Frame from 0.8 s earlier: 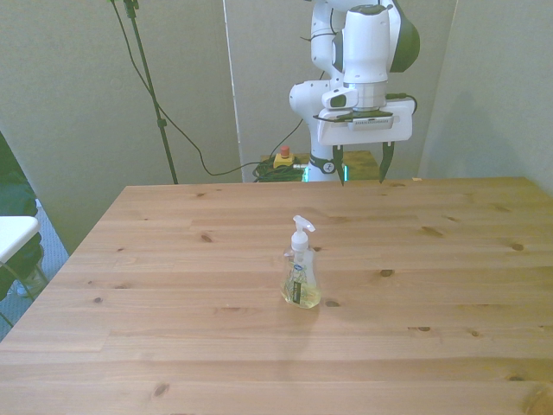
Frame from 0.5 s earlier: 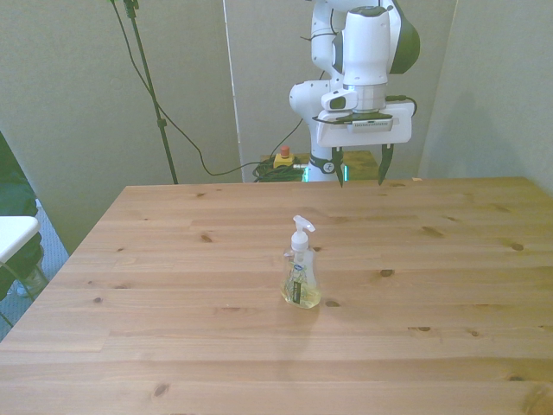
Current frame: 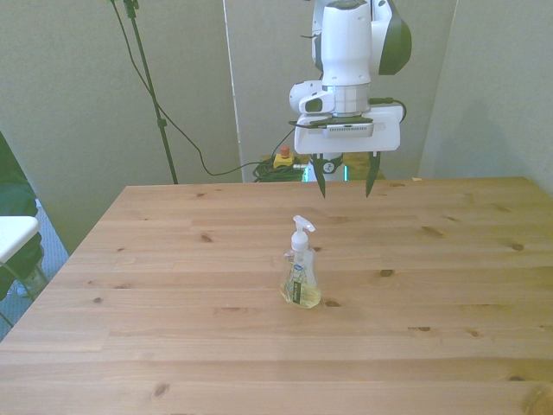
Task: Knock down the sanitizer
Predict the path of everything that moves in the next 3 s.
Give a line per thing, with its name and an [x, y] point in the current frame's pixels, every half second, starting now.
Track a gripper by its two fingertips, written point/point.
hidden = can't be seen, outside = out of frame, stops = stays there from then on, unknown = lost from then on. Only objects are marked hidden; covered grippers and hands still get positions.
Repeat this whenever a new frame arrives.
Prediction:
clear sanitizer pump bottle: [301, 272] [301, 272] [300, 273] [296, 303] [289, 349] stops
robot gripper: [325, 198]/[366, 197] [316, 216]/[344, 217] [307, 243]/[319, 243] [294, 269]/[296, 269] [293, 274]/[296, 274] [316, 242]/[324, 243] [317, 218]/[342, 218]

